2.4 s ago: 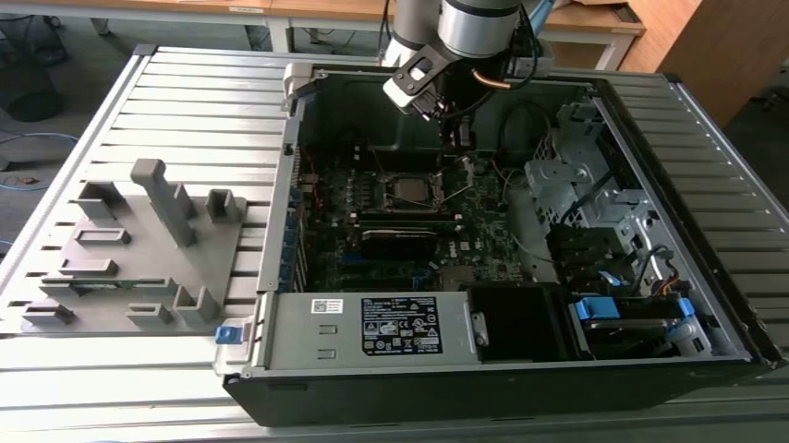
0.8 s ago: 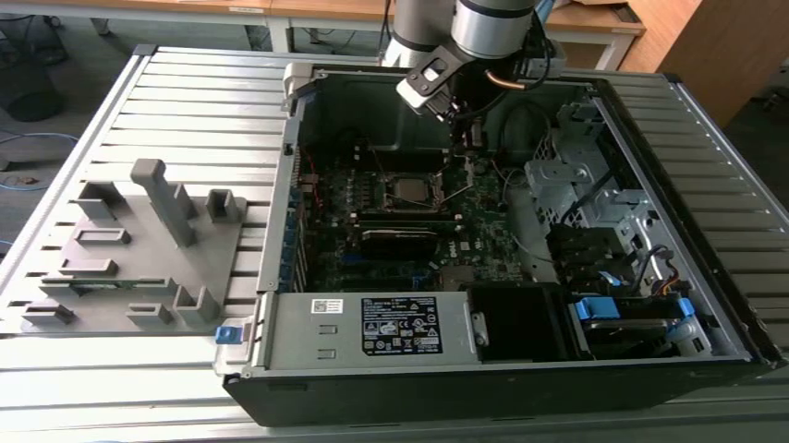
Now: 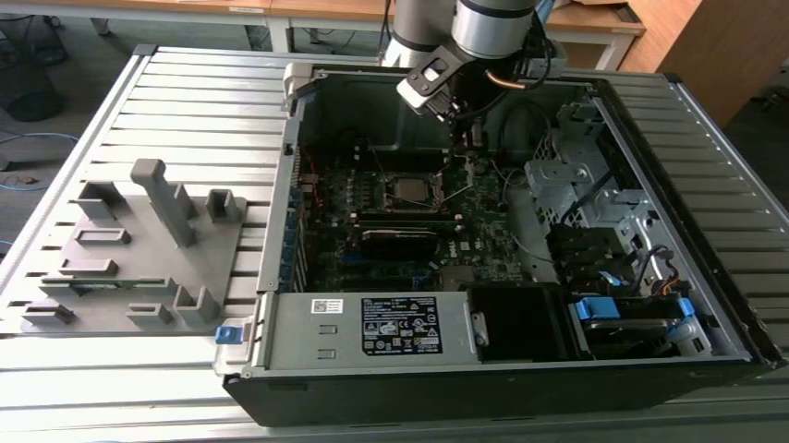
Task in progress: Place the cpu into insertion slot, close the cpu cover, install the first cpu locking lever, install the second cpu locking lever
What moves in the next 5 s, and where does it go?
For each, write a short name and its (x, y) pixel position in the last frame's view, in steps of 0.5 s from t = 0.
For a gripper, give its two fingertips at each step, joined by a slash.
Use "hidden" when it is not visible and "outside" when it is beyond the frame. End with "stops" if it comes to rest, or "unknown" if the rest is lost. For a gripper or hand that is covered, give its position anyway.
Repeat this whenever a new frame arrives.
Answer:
gripper: (458, 163)/(458, 163) (461, 163)/(461, 163) (467, 163)/(467, 163) (472, 163)/(472, 163) (477, 163)/(477, 163) (481, 163)/(481, 162) stops

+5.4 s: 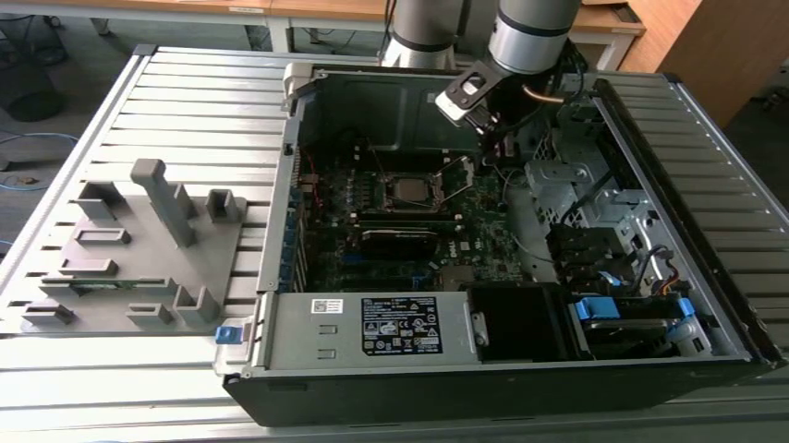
metal CPU socket cover: (455, 178) (455, 178) (454, 178) (454, 177) (448, 174) (435, 176) (419, 180) (412, 190) stops
gripper: (484, 169)/(484, 169) (484, 171)/(483, 171) (484, 171)/(483, 171) (480, 172)/(480, 171) (470, 172)/(470, 172) (457, 173)/(457, 173) (445, 174)/(445, 173) (439, 174)/(439, 174) (439, 174)/(439, 174) (433, 175)/(433, 175) (432, 175)/(432, 175)

